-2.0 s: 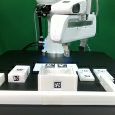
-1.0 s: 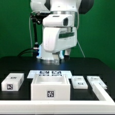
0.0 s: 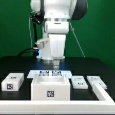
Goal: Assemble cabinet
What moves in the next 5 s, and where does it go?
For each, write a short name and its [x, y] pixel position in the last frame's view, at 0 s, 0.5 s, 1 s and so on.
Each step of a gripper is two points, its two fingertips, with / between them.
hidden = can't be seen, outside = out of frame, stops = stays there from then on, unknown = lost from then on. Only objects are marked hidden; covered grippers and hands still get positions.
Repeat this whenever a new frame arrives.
white cabinet body: [51, 88] [51, 88] [51, 88] [50, 88] [50, 88] [53, 89] [65, 91] [80, 92] [82, 92] stops
gripper: [54, 72]/[53, 67] [56, 82]/[55, 76] [57, 83]/[57, 79] [57, 81]/[57, 81] [57, 81]/[57, 81] [57, 82]/[57, 82] [72, 85]/[72, 85] [82, 86]/[82, 85] [85, 86]/[85, 85] [85, 87]/[84, 84] [85, 89]/[83, 82]

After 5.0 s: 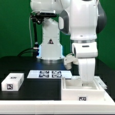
white cabinet door: [97, 82] [97, 82] [97, 82] [97, 82] [97, 82] [97, 82] [97, 82] [97, 83] [97, 83] [93, 75] [86, 72]
gripper: [85, 89]/[83, 82] [85, 89]/[83, 82] [86, 69]/[83, 65] [99, 67]/[96, 63] [98, 69]/[95, 65] [97, 81]/[95, 75] [97, 83]/[94, 78] [96, 81]/[95, 80] [95, 81]/[95, 80] [92, 74]/[92, 74] [85, 70]/[85, 70]

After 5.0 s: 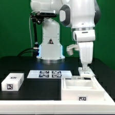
white cabinet door: [86, 72] [84, 72] [84, 73] [84, 73] [84, 74] [85, 75] [85, 79] [86, 81] [88, 84] stops
gripper: [85, 70]/[85, 70] [83, 70]/[83, 69] [83, 70]/[83, 70] [83, 72]/[82, 71] [83, 72]/[83, 72] [84, 73]/[84, 73] [83, 76]/[83, 75] [86, 80]/[86, 79] [86, 83]/[86, 82] [87, 84]/[86, 81] [88, 70]/[86, 66]

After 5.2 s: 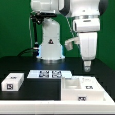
white cabinet door: [80, 82] [80, 82] [80, 82] [80, 82] [80, 82] [80, 82] [79, 82] [79, 82] [76, 77] [72, 73] [71, 72]
gripper: [87, 71]/[85, 66] [83, 69]/[81, 66] [80, 69]/[79, 66] [80, 73]/[78, 69] [78, 76]/[76, 72] [80, 83]/[78, 78] [79, 81]/[79, 80] [79, 81]/[79, 80] [79, 81]/[79, 80] [70, 70]/[70, 70] [69, 71]/[69, 70]

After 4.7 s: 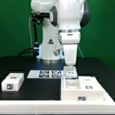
white cabinet door: [70, 72] [71, 71] [66, 71] [71, 70] [71, 70] [72, 70] [70, 71] [70, 72] [71, 73] stops
gripper: [70, 71]/[70, 70] [71, 70]/[70, 69] [63, 70]/[63, 70] [69, 69]/[69, 69] [71, 68]/[71, 68] [73, 69]/[73, 69] [70, 70]/[70, 69] [68, 70]/[68, 70] [70, 71]/[70, 71] [69, 71]/[69, 71] [70, 72]/[70, 72]

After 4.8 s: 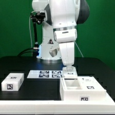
white cabinet door: [70, 73] [70, 74] [71, 75] [72, 78] [73, 80] [73, 83] [74, 85] stops
gripper: [69, 71]/[69, 71] [71, 73]/[70, 72] [70, 73]/[70, 73] [72, 76]/[72, 75] [71, 79]/[71, 78] [73, 82]/[72, 81] [73, 84]/[73, 83] [73, 84]/[72, 81] [72, 77]/[71, 71] [72, 77]/[71, 71] [73, 71]/[74, 67]

